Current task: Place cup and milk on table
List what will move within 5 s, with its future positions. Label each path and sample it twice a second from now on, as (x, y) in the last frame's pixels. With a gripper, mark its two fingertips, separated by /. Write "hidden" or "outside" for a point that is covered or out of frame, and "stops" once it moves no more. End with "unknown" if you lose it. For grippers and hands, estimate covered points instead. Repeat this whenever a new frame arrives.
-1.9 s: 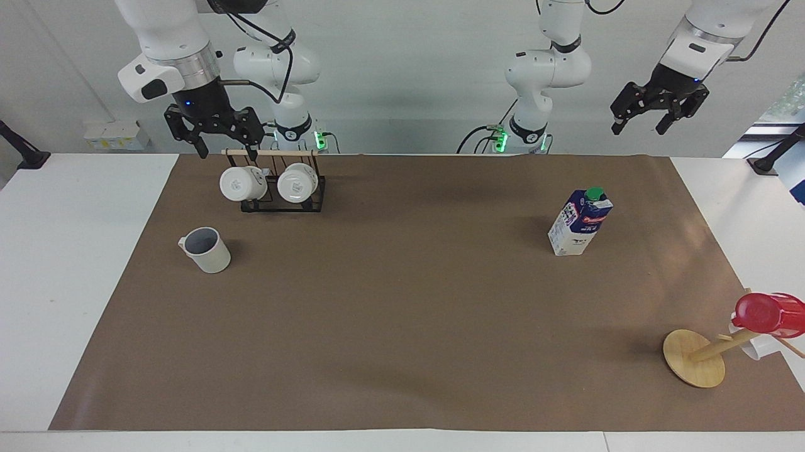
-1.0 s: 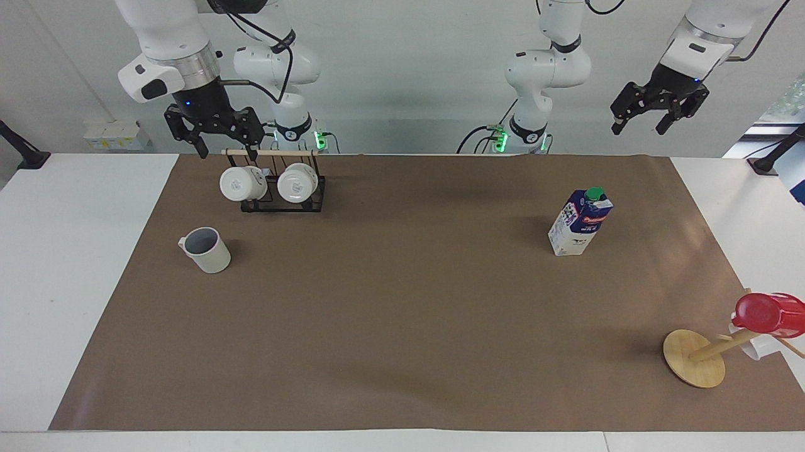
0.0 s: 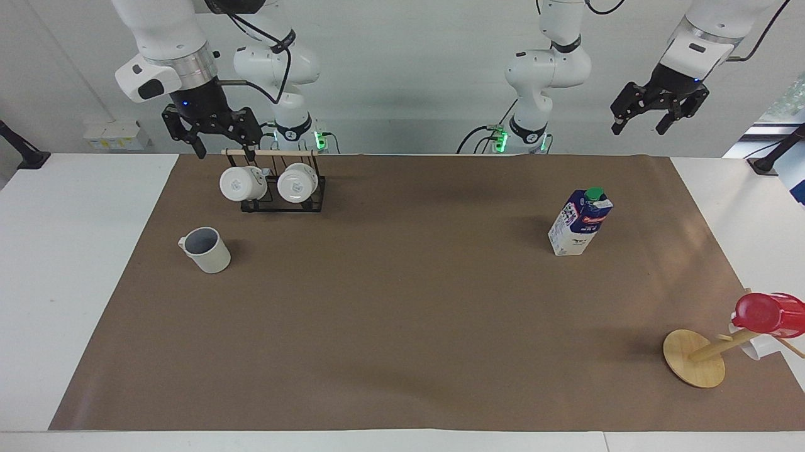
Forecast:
white mug with dark interior: (205, 250) (205, 250) (205, 250) (205, 250) (205, 250) (205, 250) (205, 250) (205, 250) (205, 251) (202, 260) (212, 265)
robot's left gripper: (618, 132)/(660, 131) (618, 132)/(660, 131) (618, 132)/(660, 131) (618, 132)/(660, 131) (618, 132)/(659, 131) (617, 131)/(659, 130) (614, 131)/(656, 130) (608, 133)/(649, 132) (580, 175)/(617, 175) (573, 197)/(609, 197) (571, 205)/(606, 206)
robot's right gripper: (204, 156)/(250, 158) (204, 156)/(249, 159) (198, 158)/(244, 161) (195, 161)/(240, 165) (178, 182)/(221, 188) (195, 229)/(232, 235) (201, 249)/(235, 255) (203, 251)/(235, 257) (212, 257)/(232, 259) (218, 261)/(219, 261) (223, 266)/(225, 266)

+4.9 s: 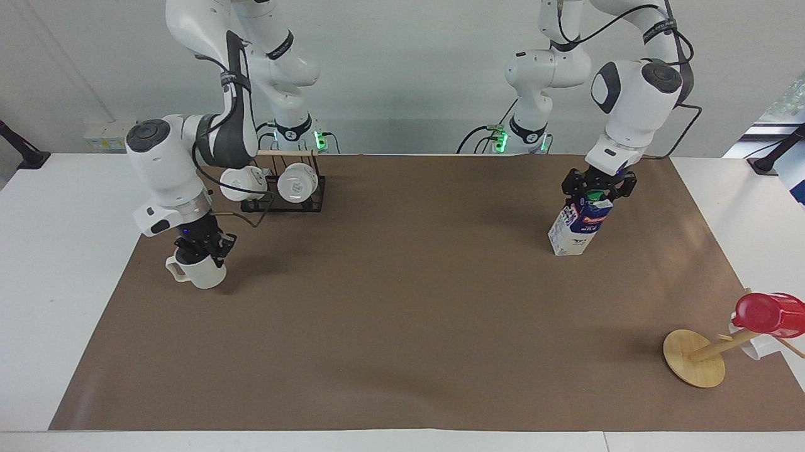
white mug with dark interior: (199, 266) (269, 259) (328, 249) (377, 241) (414, 231) (429, 227) stops
blue and white milk carton: (580, 222) (580, 222) (581, 223) (589, 225) (598, 219) (584, 210) (563, 205) (541, 202) (517, 199) (493, 202) (492, 209)
robot's left gripper: (571, 205)/(606, 206) (574, 207)/(603, 209) (578, 210)/(601, 211) (586, 210)/(606, 211) (600, 201)/(622, 201) (588, 189)/(608, 188) (563, 187)/(582, 186) (543, 184)/(563, 184) (515, 179)/(535, 179) (489, 188)/(508, 188) (487, 194)/(506, 193)
robot's right gripper: (217, 265)/(219, 265) (280, 264)/(282, 264) (346, 245)/(348, 245) (396, 244)/(397, 244) (433, 234)/(435, 235) (450, 231)/(451, 231) (444, 233)/(454, 235) (439, 227)/(473, 233) (384, 216)/(423, 223) (295, 200)/(337, 209) (218, 188)/(263, 194)

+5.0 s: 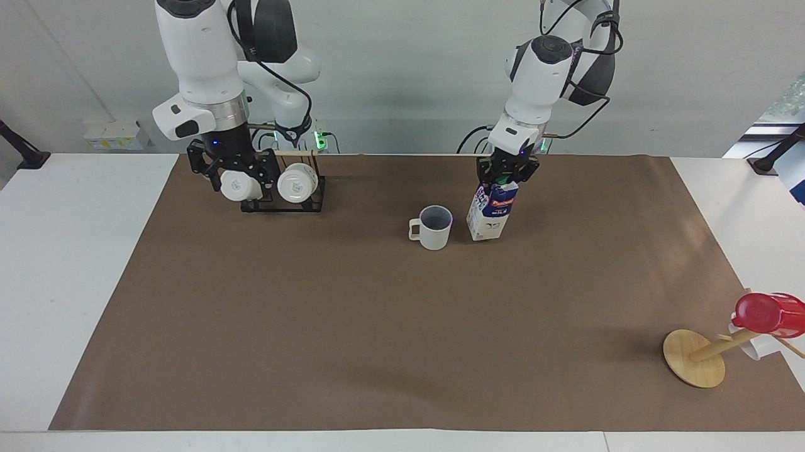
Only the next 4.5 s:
robot's left gripper: (487, 194)/(506, 193) (482, 198)/(501, 197) (482, 200)/(501, 199) (481, 202)/(501, 201) (475, 199)/(509, 197) (483, 176)/(519, 174) (537, 145)/(578, 144) (590, 129)/(633, 128) (599, 125)/(641, 125) (599, 125)/(641, 125)
robot's right gripper: (220, 189)/(265, 195) (217, 173)/(262, 178) (217, 162)/(262, 167) (212, 163)/(256, 167) stops

